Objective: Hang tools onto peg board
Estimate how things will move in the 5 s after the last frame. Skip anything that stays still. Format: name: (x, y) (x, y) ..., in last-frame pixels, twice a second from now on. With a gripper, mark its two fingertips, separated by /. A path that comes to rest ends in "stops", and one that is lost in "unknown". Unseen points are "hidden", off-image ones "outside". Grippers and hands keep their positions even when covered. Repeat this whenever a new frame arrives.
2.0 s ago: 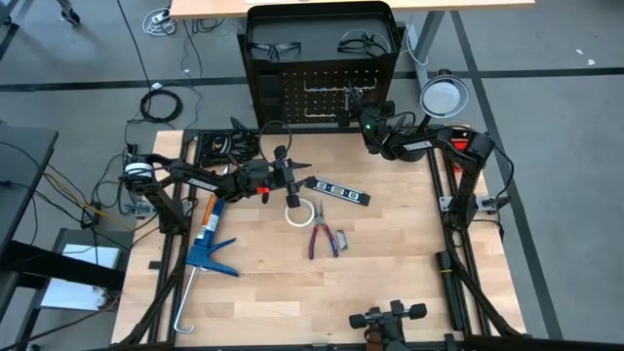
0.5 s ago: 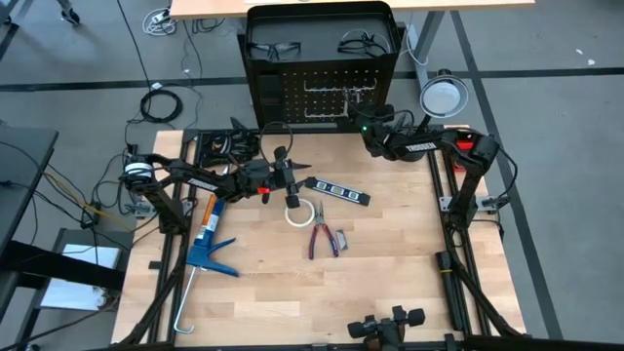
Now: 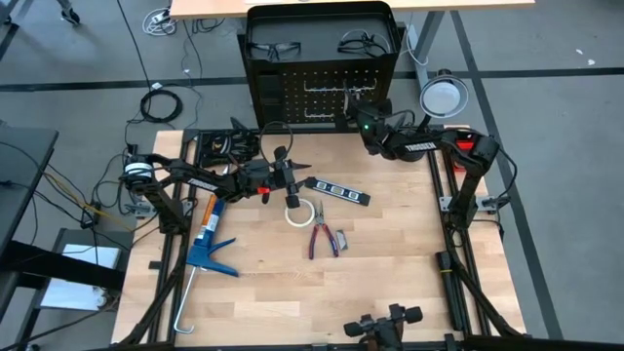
robot's right gripper: (351, 100)/(360, 97) (352, 94)/(361, 92) (353, 93)/(362, 91) (353, 93)/(361, 91) (355, 94)/(359, 93) (354, 96)/(358, 95) (354, 99)/(358, 97) (357, 101)/(360, 100) (356, 100)/(360, 99) (351, 123)/(355, 121) (346, 167)/(349, 165)

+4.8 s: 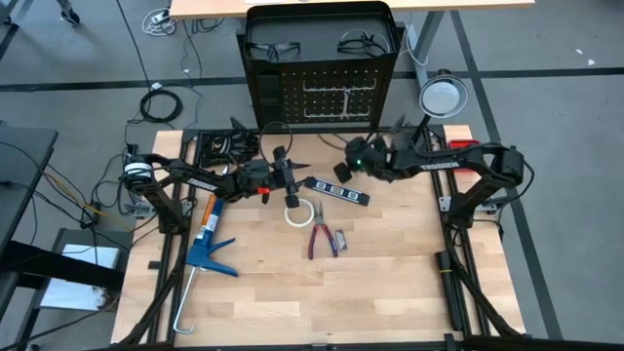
robot's right gripper: (346, 154)/(350, 152) (342, 178)/(346, 176) (340, 186)/(343, 183) (332, 177)/(338, 172) (334, 130)/(342, 126) (333, 113)/(344, 109) (338, 103)/(351, 100) (337, 97)/(351, 94) (341, 94)/(354, 92) stops

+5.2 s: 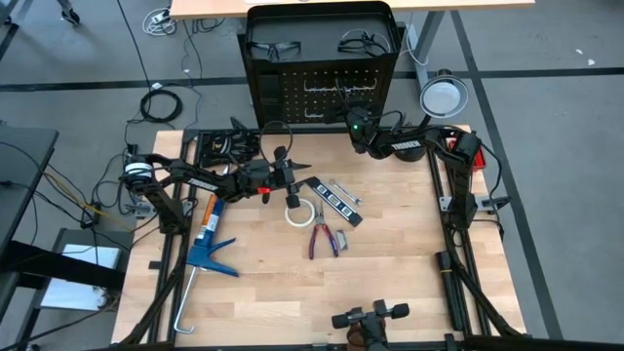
robot's right gripper: (344, 95)/(350, 94) (345, 95)/(348, 94) (345, 95)/(349, 94) (346, 95)/(349, 94) (347, 96)/(350, 96) (345, 99)/(348, 98) (344, 100)/(348, 99) (340, 108)/(349, 106) (338, 108)/(347, 106) (335, 107)/(345, 105) (326, 105)/(336, 103)

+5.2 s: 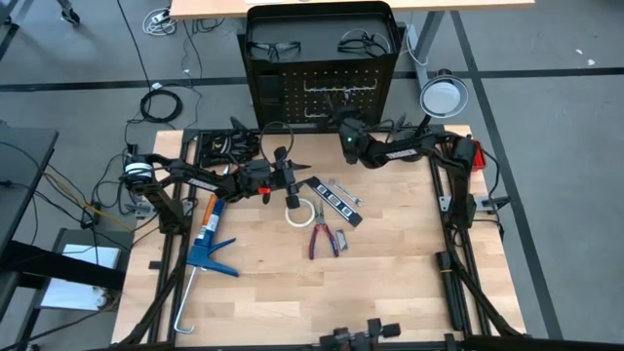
robot's right gripper: (334, 102)/(345, 100) (341, 98)/(352, 97) (342, 97)/(352, 95) (341, 96)/(351, 94) (341, 95)/(351, 94) (342, 95)/(350, 94) (344, 95)/(347, 95) (344, 96)/(348, 95) (344, 98)/(348, 97) (343, 102)/(347, 100) (347, 106)/(351, 105)

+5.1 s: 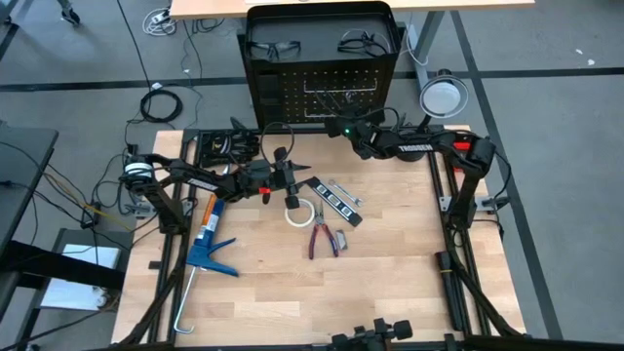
small silver wrench: (348, 106) (348, 107) (350, 105) (350, 107) (349, 114) (348, 129) (347, 143) (346, 152) stops
white wire hook rack: (340, 88) (340, 88) (340, 88) (340, 88) (340, 92) (338, 101) (337, 111) (336, 116) stops
robot's right gripper: (348, 108)/(351, 107) (349, 108)/(352, 107) (349, 105)/(352, 104) (349, 110)/(352, 110) (348, 116)/(351, 115) (351, 130)/(354, 128) (354, 167)/(356, 166) (361, 166)/(363, 164) (348, 135)/(350, 133) (369, 68)/(374, 63) (361, 30)/(367, 21)

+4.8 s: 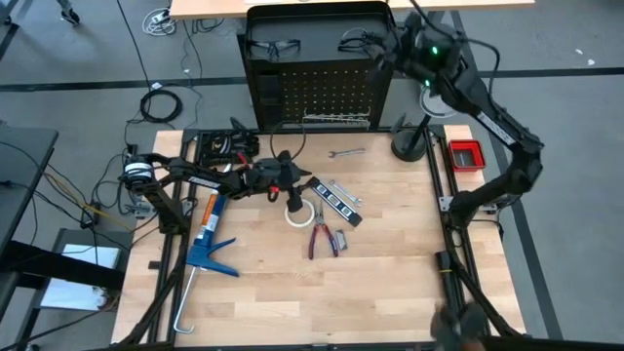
black safety glasses with cord: (364, 45) (364, 45) (364, 45) (364, 45) (363, 45) (361, 45) (359, 46) (358, 35) (352, 58) (342, 119) (345, 173)
robot's left gripper: (312, 173)/(314, 183) (312, 175)/(314, 185) (314, 172)/(316, 182) (313, 174)/(316, 184) (313, 174)/(316, 184) (313, 175)/(316, 184) (313, 175)/(316, 184) (313, 175)/(316, 184) (313, 174)/(315, 184) (283, 162)/(290, 171) (277, 155)/(285, 164)
robot's right gripper: (362, 45)/(368, 37) (366, 20)/(373, 13) (374, 19)/(380, 12) (372, 31)/(378, 25) (362, 32)/(367, 25) (359, 33)/(364, 27) (361, 32)/(362, 31) (362, 22)/(362, 22) (353, 33)/(353, 33) (338, 104)/(338, 104) (341, 158)/(341, 158)

